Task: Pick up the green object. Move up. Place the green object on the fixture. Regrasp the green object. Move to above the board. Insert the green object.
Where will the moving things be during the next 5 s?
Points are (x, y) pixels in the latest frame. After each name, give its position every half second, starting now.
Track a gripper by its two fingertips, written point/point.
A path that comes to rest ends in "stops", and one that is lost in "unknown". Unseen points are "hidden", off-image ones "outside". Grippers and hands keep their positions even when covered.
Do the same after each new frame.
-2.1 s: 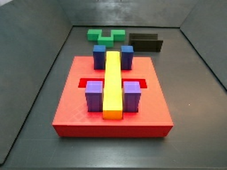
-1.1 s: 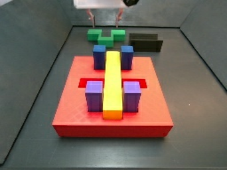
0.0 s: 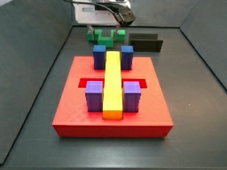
green arch block: (106, 37) (106, 37) (106, 36) (106, 36) (107, 34) (109, 26) (111, 19) (120, 12) (126, 7) (134, 9) (142, 13)
gripper: (114, 39)/(94, 39) (110, 43)/(98, 43) (109, 42)/(101, 42) (110, 42)/(101, 42) (110, 41)/(101, 41) (110, 29)/(100, 29) (115, 24)/(105, 24) (123, 14)/(114, 15) (131, 9)/(121, 11) (139, 7)/(128, 9) (149, 10)/(139, 11)

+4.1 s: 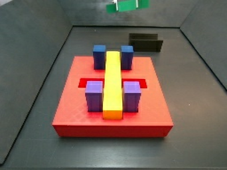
green arch block: (128, 6) (136, 10) (144, 13) (149, 21) (150, 26) (150, 30) (148, 31) (147, 33) (146, 35) stops
gripper: (132, 7)/(122, 9) (141, 7)/(131, 9) (151, 11)/(141, 13) (156, 19)/(146, 20) (159, 21)/(149, 23) (158, 27)/(148, 28) (156, 29)/(145, 30) (153, 32)/(143, 33) (157, 32)/(138, 34) (161, 23)/(138, 25) (163, 9)/(139, 11)

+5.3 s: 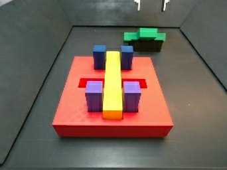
gripper: (163, 10)/(139, 10) (162, 10)/(139, 9) (161, 10)/(138, 7) (160, 9)/(137, 5) (159, 8)/(136, 4) (162, 8)/(138, 7) (162, 6)/(137, 7) (163, 7)/(138, 9) (166, 15)/(141, 16) (163, 25)/(140, 26) (162, 24)/(138, 25)

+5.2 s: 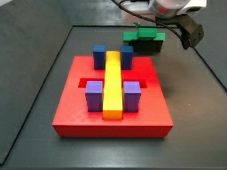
gripper: (161, 24)/(137, 26) (156, 28)/(133, 30) (156, 31)/(133, 33) (160, 34)/(137, 35) (154, 33)/(140, 34) (153, 33)/(143, 34) (154, 33)/(144, 33) (154, 33)/(143, 34) (162, 0)/(150, 1) outside outside

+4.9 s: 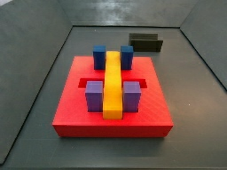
green arch block: hidden hidden hidden hidden (115, 1) (116, 2) (118, 9) (122, 25) (123, 38) (117, 47) (115, 53)
gripper: outside outside outside outside outside outside outside (135, 7)/(113, 8) (133, 21)/(113, 22) (125, 32)/(106, 33) (125, 43)/(106, 44)

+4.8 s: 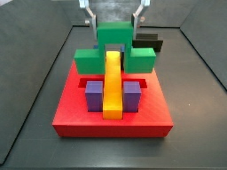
green arch block: (115, 52) (116, 55) (114, 50) (115, 52) (115, 54) (115, 55) (116, 56) (116, 56) (114, 60) (113, 63) (112, 65)
gripper: (124, 37)/(105, 38) (124, 39)/(106, 40) (123, 36)/(104, 37) (123, 38)/(104, 39) (124, 40)/(105, 41) (125, 40)/(106, 41) (125, 43)/(107, 43) (124, 42)/(106, 43) (120, 45)/(101, 46) (123, 49)/(105, 49) (121, 54)/(104, 54)

